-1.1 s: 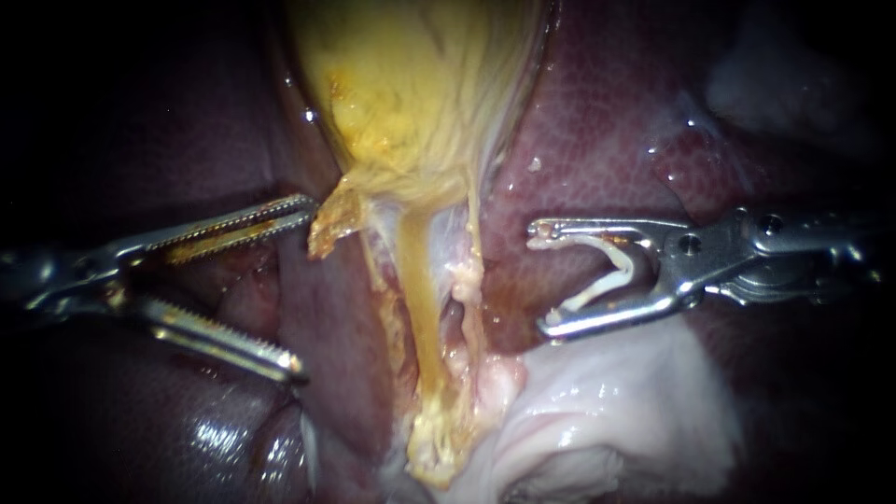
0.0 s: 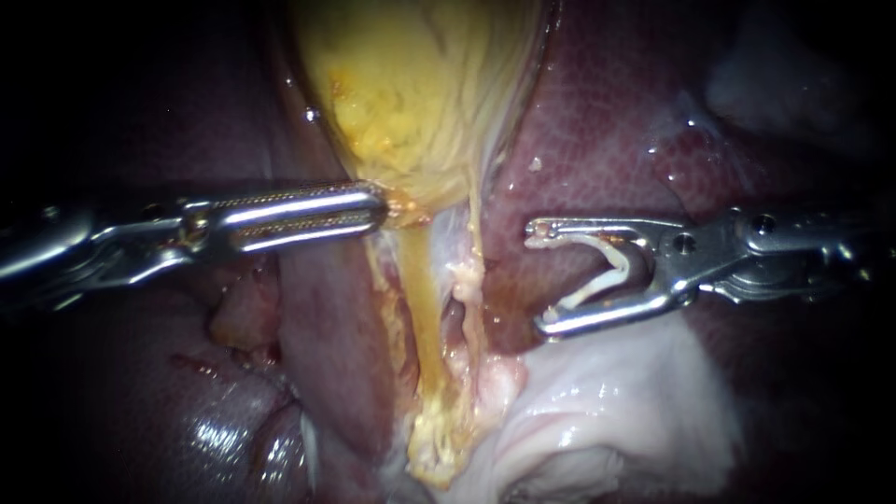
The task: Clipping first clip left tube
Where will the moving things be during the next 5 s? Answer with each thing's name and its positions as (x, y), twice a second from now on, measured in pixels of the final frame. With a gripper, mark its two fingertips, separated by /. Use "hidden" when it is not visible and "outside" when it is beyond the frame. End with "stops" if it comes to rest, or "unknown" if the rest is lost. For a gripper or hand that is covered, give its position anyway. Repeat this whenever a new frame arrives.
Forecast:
yellow gallbladder: (419, 95) (418, 95) (418, 95) (419, 95) (424, 95) (421, 95) (417, 95) (410, 94) (402, 93) (396, 92) (393, 92)
white surgical clip: (589, 273) (587, 274) (584, 275) (583, 277) (584, 281) (584, 281) (584, 281) (576, 287) (567, 292) (542, 314) (487, 341)
left gripper: (379, 192)/(386, 214) (366, 180)/(400, 231) (352, 168)/(414, 248) (349, 165)/(420, 246) (361, 175)/(413, 217) (358, 188)/(395, 211) (357, 190)/(379, 207) (336, 193)/(360, 210) (315, 196)/(340, 213) (299, 196)/(325, 213) (294, 195)/(321, 211)
right gripper: (526, 231)/(536, 330) (523, 233)/(533, 331) (520, 234)/(531, 333) (518, 236)/(530, 334) (519, 239)/(531, 337) (519, 239)/(531, 337) (519, 239)/(531, 337) (513, 244)/(523, 342) (507, 249)/(515, 347) (481, 272)/(491, 370) (433, 301)/(440, 393)

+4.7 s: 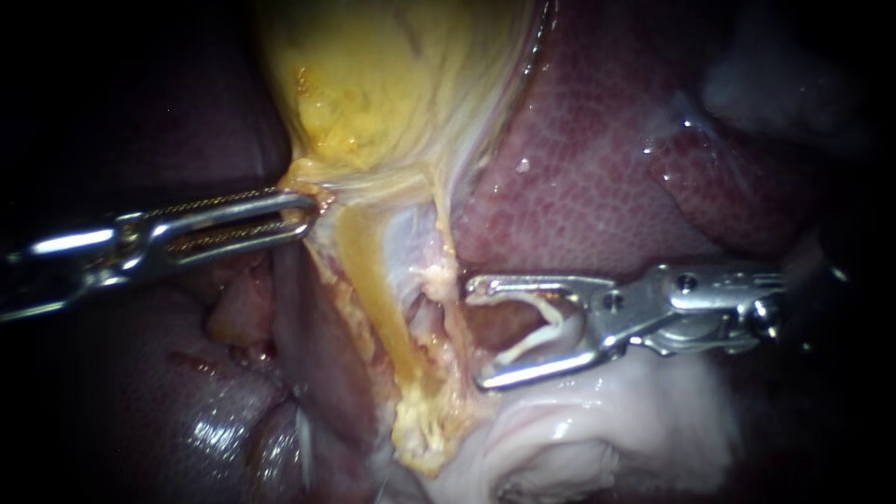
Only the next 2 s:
white surgical clip: (526, 328) (461, 350) (444, 365) (426, 402) (406, 412)
left gripper: (294, 195)/(321, 211) (294, 195)/(321, 211) (295, 195)/(321, 211) (308, 182)/(333, 200) (343, 175)/(368, 193)
right gripper: (465, 287)/(477, 384) (412, 311)/(416, 399) (407, 332)/(400, 414) (370, 378)/(389, 458) (351, 389)/(374, 463)

